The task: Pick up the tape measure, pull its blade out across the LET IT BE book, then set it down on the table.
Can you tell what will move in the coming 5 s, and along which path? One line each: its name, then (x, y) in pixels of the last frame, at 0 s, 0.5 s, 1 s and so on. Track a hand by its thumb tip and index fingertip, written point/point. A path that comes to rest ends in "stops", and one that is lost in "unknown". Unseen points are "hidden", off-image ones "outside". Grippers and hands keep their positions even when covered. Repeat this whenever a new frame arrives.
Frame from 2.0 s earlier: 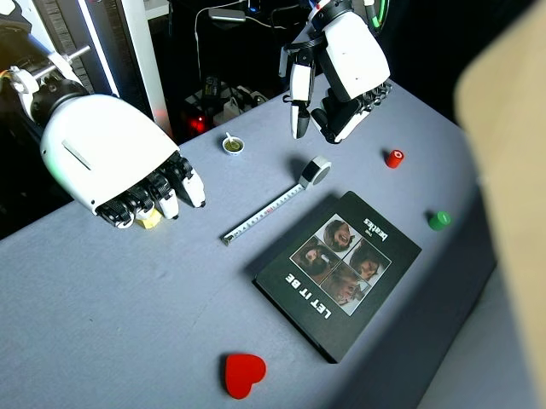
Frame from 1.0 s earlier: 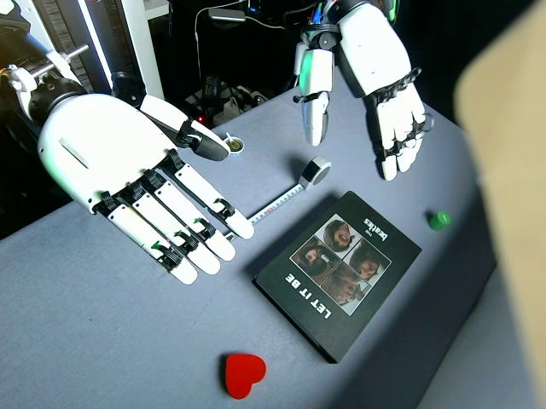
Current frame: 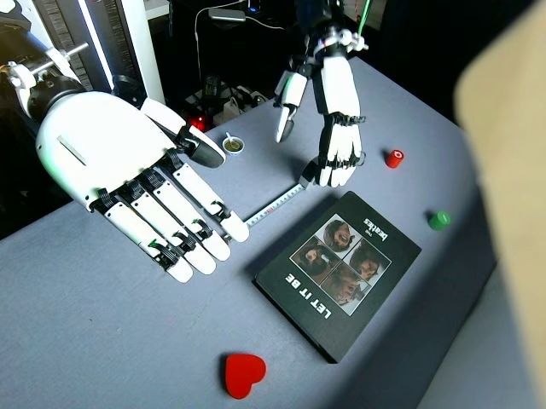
silver tape measure: (315, 172) (315, 172) (315, 172) (315, 172) (315, 172) (315, 172) (312, 171) (320, 166) (347, 161) (376, 159) (385, 159)
left robot hand: (222, 162)/(246, 238) (220, 165)/(240, 240) (219, 167)/(239, 241) (219, 168)/(239, 241) (218, 168)/(239, 242) (218, 168)/(239, 241) (218, 168)/(239, 241) (232, 158)/(261, 228) (260, 148)/(306, 203) (276, 163)/(336, 197) (295, 188)/(349, 217)
right robot hand: (280, 141)/(322, 184) (293, 150)/(333, 188) (297, 154)/(335, 190) (298, 157)/(335, 193) (300, 160)/(335, 195) (303, 162)/(333, 196) (305, 165)/(323, 191) (313, 160)/(325, 181) (341, 152)/(356, 177) (365, 152)/(384, 178) (373, 152)/(393, 178)

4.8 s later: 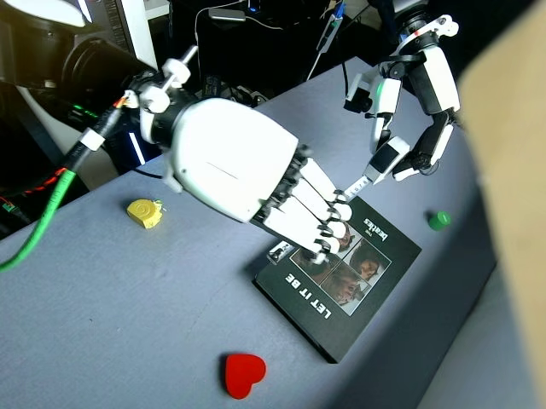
left robot hand: (290, 181)/(349, 213) (303, 200)/(348, 223) (307, 210)/(346, 230) (309, 214)/(344, 231) (310, 216)/(344, 232) (311, 217)/(345, 233) (312, 218)/(343, 232) (316, 219)/(335, 228) (309, 227)/(326, 237) (299, 237)/(317, 248) (288, 247)/(308, 259)

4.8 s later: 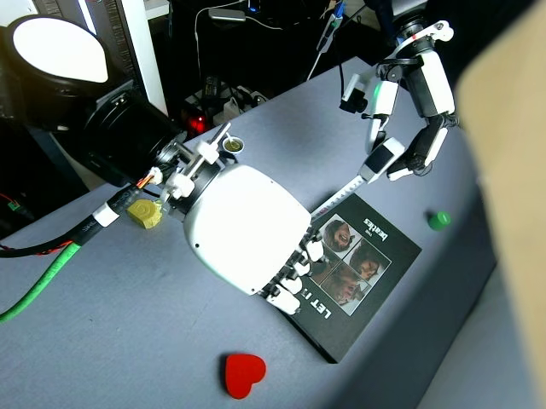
silver tape measure: (381, 159) (381, 160) (380, 160) (380, 160) (380, 160) (380, 160) (382, 160) (387, 161) (388, 162) (395, 170) (405, 181)
left robot hand: (293, 243)/(312, 255) (280, 254)/(303, 266) (267, 264)/(293, 277) (253, 276)/(282, 291) (236, 293)/(265, 312) (219, 310)/(248, 334) (207, 322)/(236, 349) (221, 306)/(251, 344) (251, 259)/(288, 346) (263, 188)/(311, 293) (247, 164)/(294, 257)
right robot hand: (369, 153)/(389, 178) (369, 153)/(388, 178) (368, 153)/(388, 178) (368, 153)/(387, 178) (368, 153)/(387, 178) (368, 153)/(387, 179) (369, 154)/(389, 179) (374, 154)/(394, 180) (376, 156)/(396, 180) (382, 162)/(403, 185) (392, 173)/(412, 194)

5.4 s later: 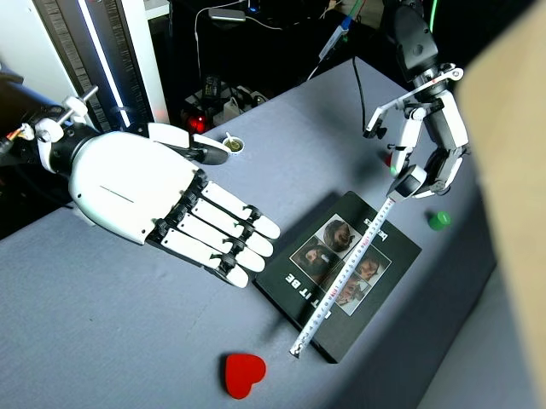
silver tape measure: (407, 183) (409, 183) (411, 180) (411, 180) (406, 181) (387, 168) (368, 154) (356, 150) (349, 153) (341, 156) (338, 164)
left robot hand: (229, 156)/(278, 234) (203, 143)/(248, 216) (198, 147)/(241, 215) (196, 147)/(240, 215) (195, 149)/(239, 216) (196, 151)/(240, 216) stops
right robot hand: (394, 175)/(414, 196) (396, 176)/(415, 196) (398, 173)/(418, 192) (398, 174)/(418, 192) (393, 175)/(413, 193) (376, 160)/(394, 181) (358, 146)/(375, 168) (347, 143)/(363, 164) (338, 146)/(355, 167) (330, 149)/(347, 169) (343, 152)/(372, 175)

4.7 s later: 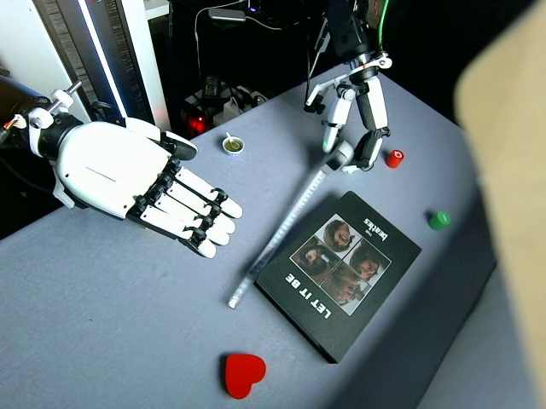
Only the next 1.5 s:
silver tape measure: (338, 158) (338, 168) (339, 178) (339, 178)
left robot hand: (195, 153)/(241, 214) (195, 154)/(240, 215) (195, 155)/(239, 216) (180, 175)/(214, 208)
right robot hand: (327, 151)/(344, 170) (353, 152)/(391, 177) (380, 153)/(438, 184) (313, 156)/(352, 174)

